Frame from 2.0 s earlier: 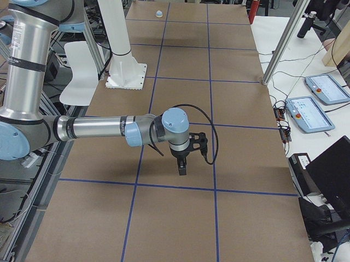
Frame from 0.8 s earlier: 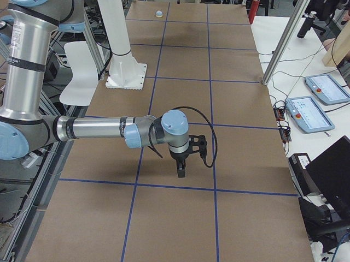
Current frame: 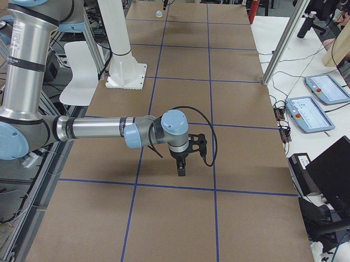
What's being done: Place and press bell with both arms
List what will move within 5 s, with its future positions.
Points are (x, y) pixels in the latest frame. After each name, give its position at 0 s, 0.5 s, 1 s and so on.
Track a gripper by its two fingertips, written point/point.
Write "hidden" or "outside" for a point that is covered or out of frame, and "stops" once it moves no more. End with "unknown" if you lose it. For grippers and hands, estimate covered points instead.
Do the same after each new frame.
small blue and white bell: (159, 14) (159, 14) (159, 14) (159, 14) (159, 14) (159, 14) (159, 14) (159, 14) (161, 15) (165, 16) (170, 17)
robot's left gripper: (164, 7)/(162, 11) (161, 8)/(160, 12) (159, 10)/(157, 15) (159, 11)/(157, 15) (159, 12)/(157, 16) (159, 13)/(157, 17) (159, 13)/(157, 17) (159, 14)/(157, 18) (158, 15)/(157, 18) (160, 15)/(158, 18) (167, 17)/(165, 20)

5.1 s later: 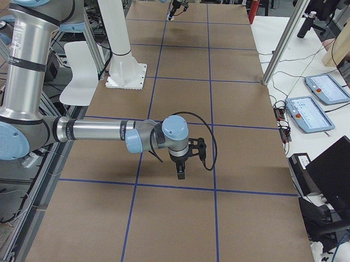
small blue and white bell: (171, 17) (178, 27) (186, 36) (191, 54) (192, 67) (192, 71) (193, 74) (194, 76) (194, 77) (195, 78) hidden
robot's left gripper: (170, 18)/(168, 21) (182, 22)/(180, 25) (186, 35)/(185, 40) (191, 55)/(190, 60) (191, 67)/(191, 72) (192, 72)/(191, 77) (193, 74)/(193, 80) (193, 75)/(193, 80) (193, 76)/(193, 81) (193, 75)/(193, 82) (197, 71)/(197, 79)
robot's right gripper: (181, 157)/(182, 176) (181, 156)/(183, 174) (182, 156)/(184, 174) (183, 155)/(185, 173) (184, 154)/(186, 172) (184, 154)/(186, 172) (184, 154)/(186, 172) (184, 154)/(186, 172) (184, 154)/(186, 172) (184, 154)/(186, 172) (190, 147)/(193, 164)

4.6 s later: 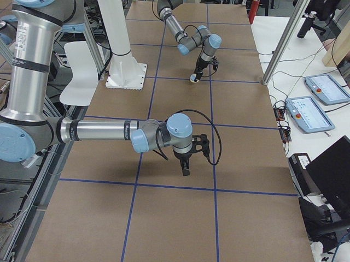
robot's left gripper: (193, 75)/(193, 82) (198, 70)/(198, 77) (197, 50)/(198, 56) (195, 28)/(194, 33) (194, 11)/(192, 16) (190, 4)/(188, 8) stops
robot's right gripper: (184, 154)/(186, 172) (192, 144)/(195, 161) (206, 119)/(207, 134) (206, 95)/(206, 108) (195, 80)/(195, 88) (190, 78)/(190, 78) (193, 74)/(193, 74) (194, 75)/(194, 75) (194, 75)/(194, 75) (194, 76)/(194, 76) (195, 73)/(195, 73)

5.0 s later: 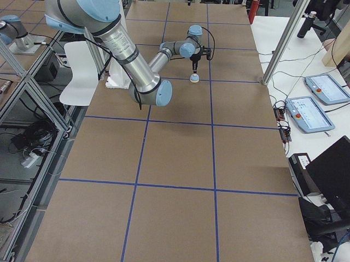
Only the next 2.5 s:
robot's right gripper: (195, 73)/(195, 73) (194, 77)/(194, 77) (198, 90)/(198, 97) (202, 114)/(203, 128) (196, 145)/(198, 162) (190, 157)/(192, 176)

